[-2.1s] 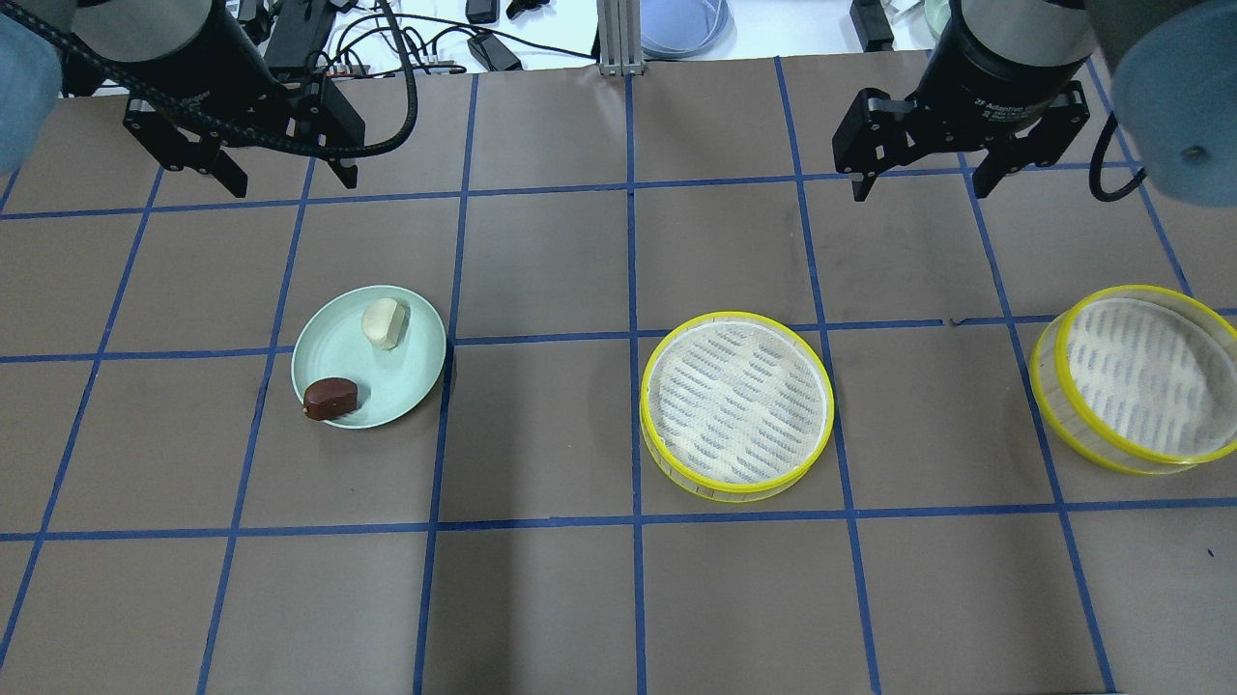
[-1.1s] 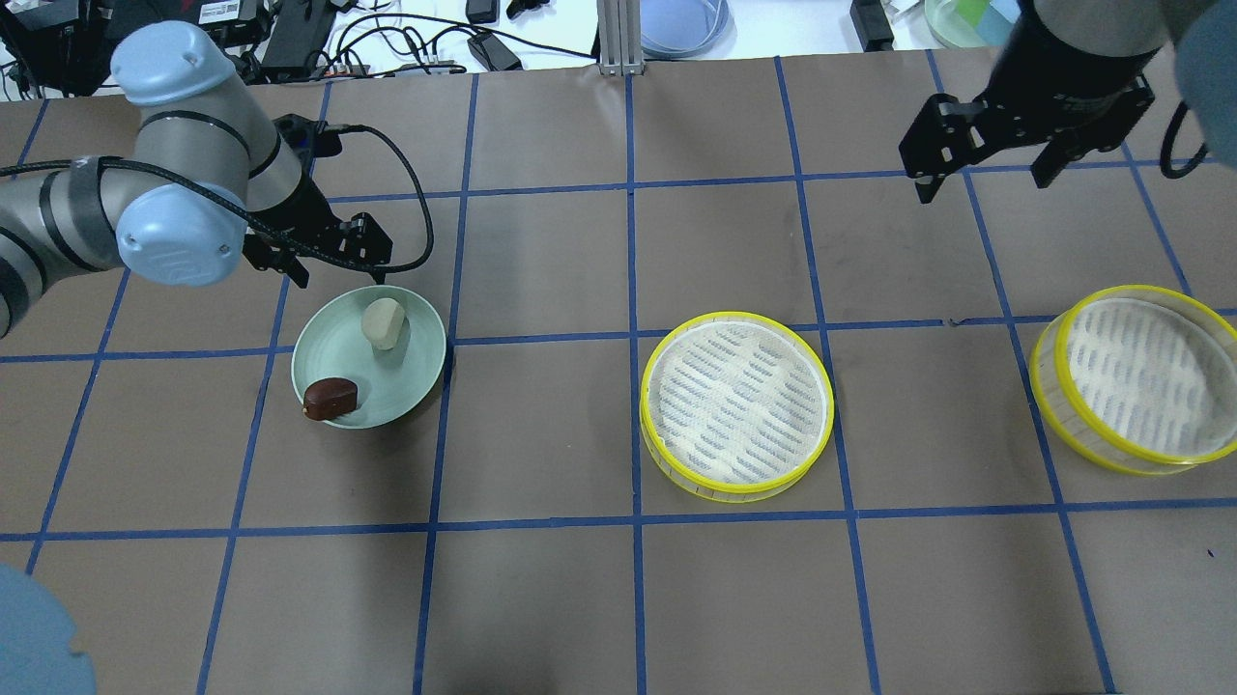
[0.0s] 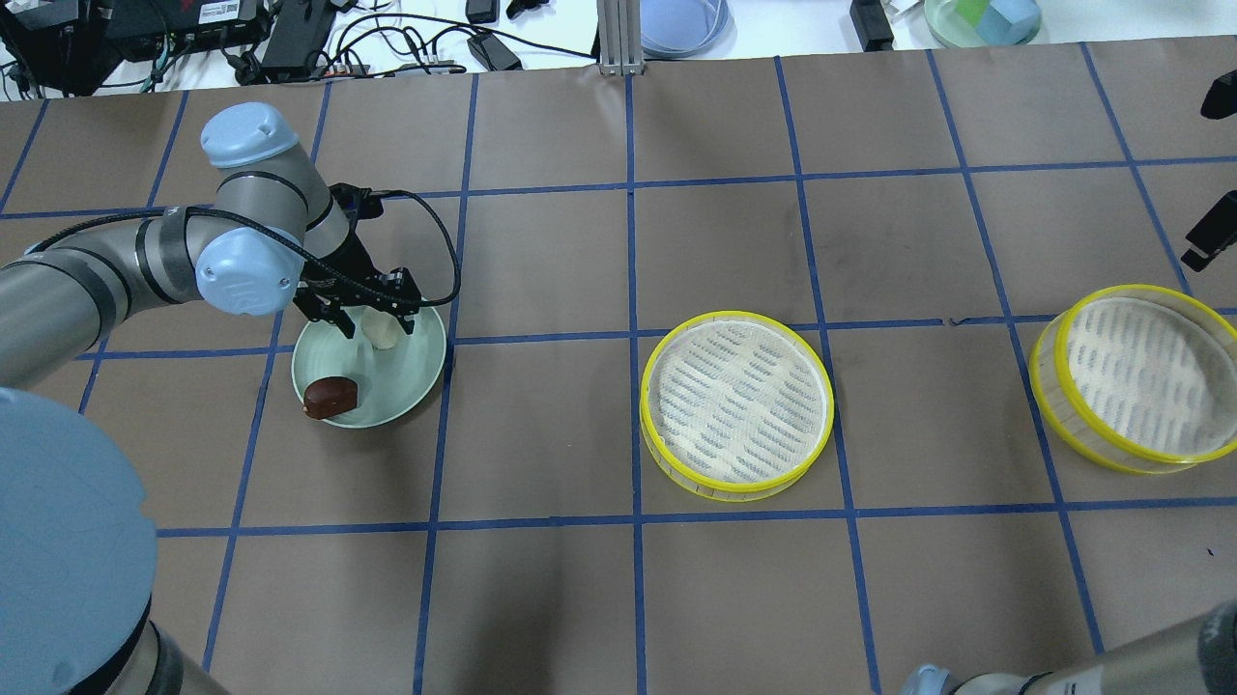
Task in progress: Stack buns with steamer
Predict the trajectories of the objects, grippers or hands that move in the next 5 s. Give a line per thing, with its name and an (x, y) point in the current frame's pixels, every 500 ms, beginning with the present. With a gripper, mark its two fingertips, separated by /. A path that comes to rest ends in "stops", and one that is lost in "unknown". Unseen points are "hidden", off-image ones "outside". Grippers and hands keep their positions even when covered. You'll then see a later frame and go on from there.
white bun: (385, 322) (382, 322) (384, 298) (486, 258) (609, 307) hidden hidden hidden (719, 409) hidden hidden
yellow-rimmed steamer tray: (1140, 378) (1140, 378) (1140, 378) (1140, 378) (1151, 379) (1163, 357) (1087, 331) (1005, 319) (954, 320) (884, 337) (790, 362)
robot's left gripper: (353, 333)/(410, 329) (369, 333)/(397, 331) (385, 300)/(392, 299) (482, 257)/(488, 256) (615, 306)/(622, 305) (684, 361)/(692, 359) (694, 398)/(735, 383) (684, 397)/(755, 370) (656, 369)/(729, 346) (533, 304)/(612, 288) (359, 254)/(443, 249)
robot's right gripper: (1194, 266)/outside (1204, 301)/outside (1188, 335)/(1229, 302) (1196, 335)/(1206, 326) (1215, 330)/(1218, 327) outside (1163, 286)/(1168, 283) (1066, 273)/(1072, 270) (1038, 276)/(1044, 273) (968, 307)/(975, 304) (875, 335)/(881, 333)

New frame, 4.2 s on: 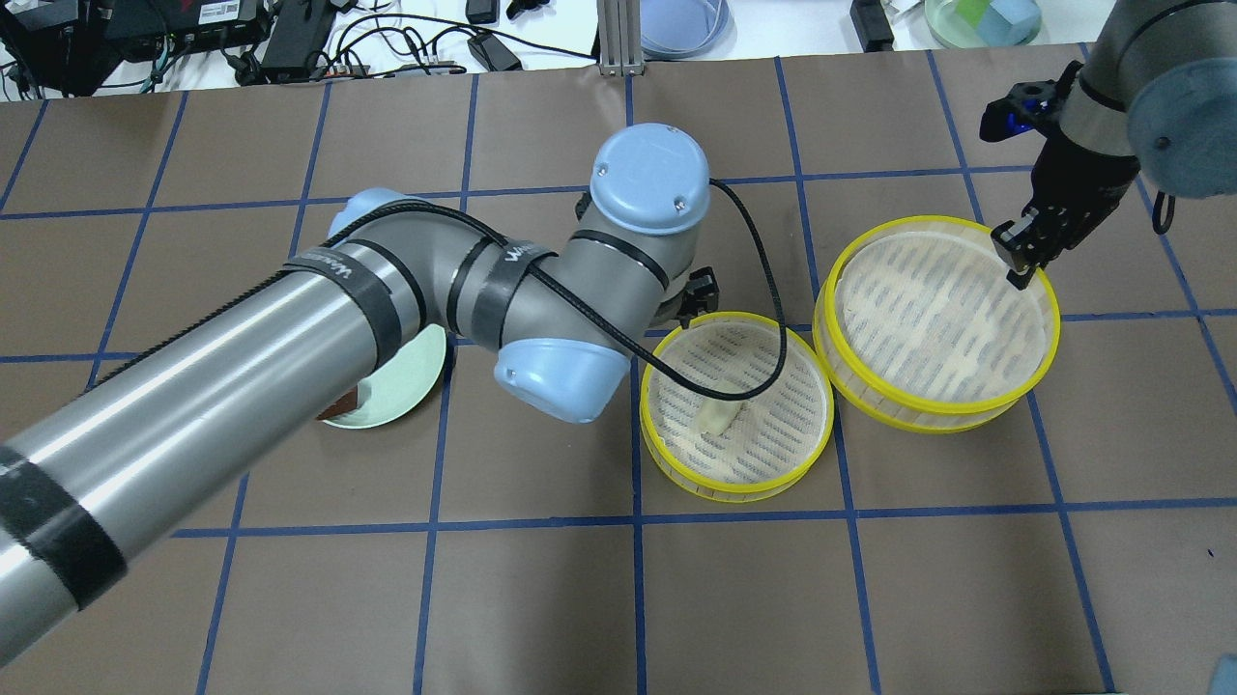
brown bun: (331, 398) (331, 398) (331, 398) (331, 398) (331, 398) (331, 398) (332, 395) (329, 369) (329, 325) (375, 298) (481, 303)
yellow-rimmed steamer tray: (937, 322) (843, 348) (765, 367) (749, 376) (747, 379) (746, 381) stops
robot's left gripper: (608, 342)/(683, 323) (469, 279)/(550, 267) (294, 254)/(377, 251) (271, 293)/(346, 290) (311, 357)/(379, 347) (306, 391)/(375, 382) (318, 398)/(370, 391) (318, 379)/(335, 378) (321, 321)/(334, 320) (344, 282)/(355, 281) (471, 294)/(482, 292)
robot's right gripper: (1016, 284)/(1022, 282) (924, 320)/(931, 318) (851, 339)/(858, 337) (834, 347)/(840, 345) (831, 354)/(838, 352) (831, 353)/(838, 351) (830, 357)/(836, 355) (829, 360)/(836, 358) (821, 362)/(842, 356) (800, 314)/(876, 294) (824, 226)/(924, 215)

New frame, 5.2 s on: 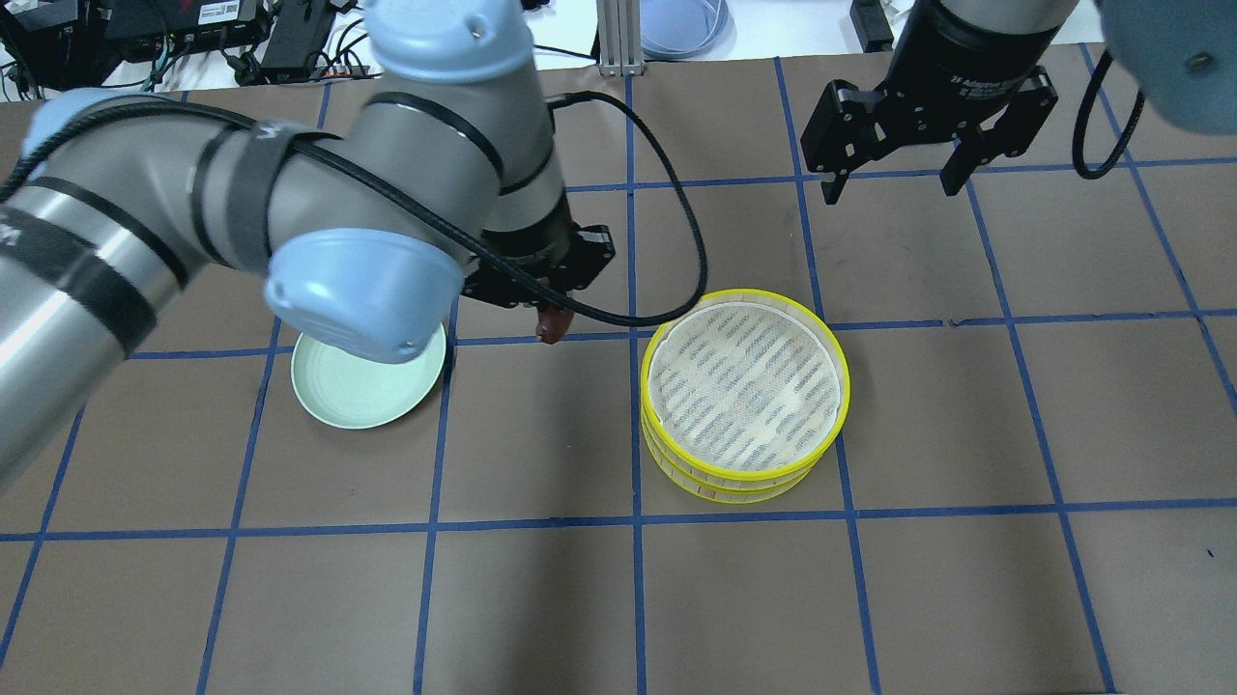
brown bun: (553, 320) (676, 359) (730, 366) (722, 352) (714, 337) (707, 326) stops
robot's left gripper: (543, 310)/(555, 307) (671, 351)/(682, 347) (707, 367)/(738, 353) (678, 372)/(755, 341) (588, 315)/(674, 295) (379, 239)/(482, 230) (257, 190)/(368, 177) (232, 181)/(343, 169) (240, 190)/(349, 179) stops
robot's right gripper: (832, 195)/(941, 188) (856, 167)/(975, 166) (866, 153)/(986, 153) (867, 151)/(987, 150) (867, 154)/(987, 153) (865, 159)/(983, 159) stops

